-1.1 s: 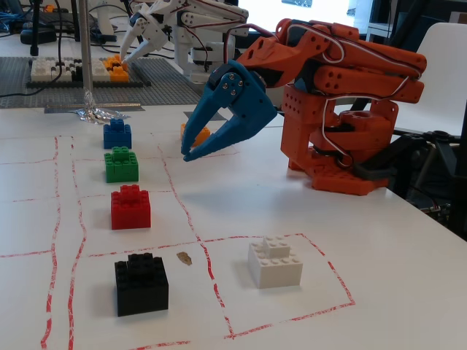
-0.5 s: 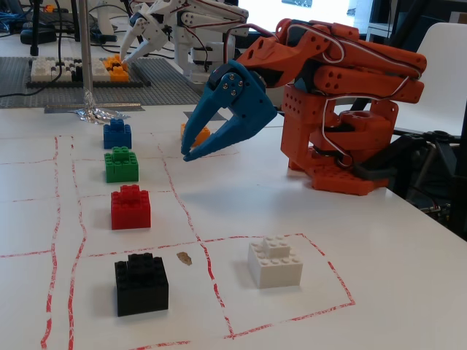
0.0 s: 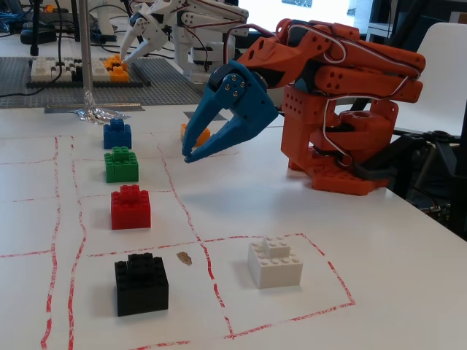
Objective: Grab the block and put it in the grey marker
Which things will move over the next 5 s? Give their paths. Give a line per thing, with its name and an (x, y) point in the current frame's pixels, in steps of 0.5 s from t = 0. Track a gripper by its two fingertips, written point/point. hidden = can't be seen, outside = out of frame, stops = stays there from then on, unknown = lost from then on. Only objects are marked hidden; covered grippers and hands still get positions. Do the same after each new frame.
black block: (142, 285) (142, 285) (142, 285) (142, 285) (142, 285) (142, 285) (141, 283) (140, 279) (138, 275) (120, 233) (143, 73)
blue gripper: (185, 155)/(186, 162) (187, 156)/(189, 163) (190, 153)/(192, 157) (164, 120)/(165, 118) (160, 182)/(159, 166) (157, 244)/(152, 214) (154, 285)/(147, 249) (149, 294)/(146, 263) (145, 303)/(144, 278) (123, 262)/(128, 241) (133, 90)/(161, 84)

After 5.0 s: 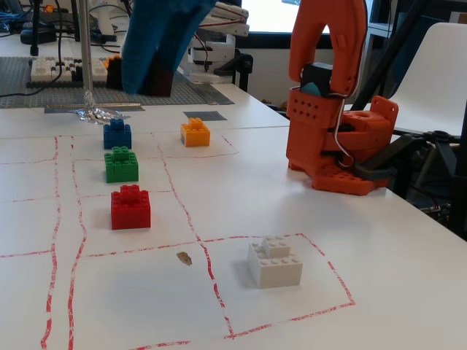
black block: (140, 75) (191, 40) (200, 64) (206, 91) (205, 100) (204, 106) stops
blue gripper: (131, 93)/(158, 87) (170, 52)/(204, 48) (182, 75)/(213, 72) (192, 100)/(217, 97) (192, 110)/(217, 108) (187, 114)/(216, 114) (185, 99)/(220, 102) (217, 74)/(235, 75) (209, 78)/(214, 82) (176, 107)/(179, 113) (171, 131)/(173, 138)

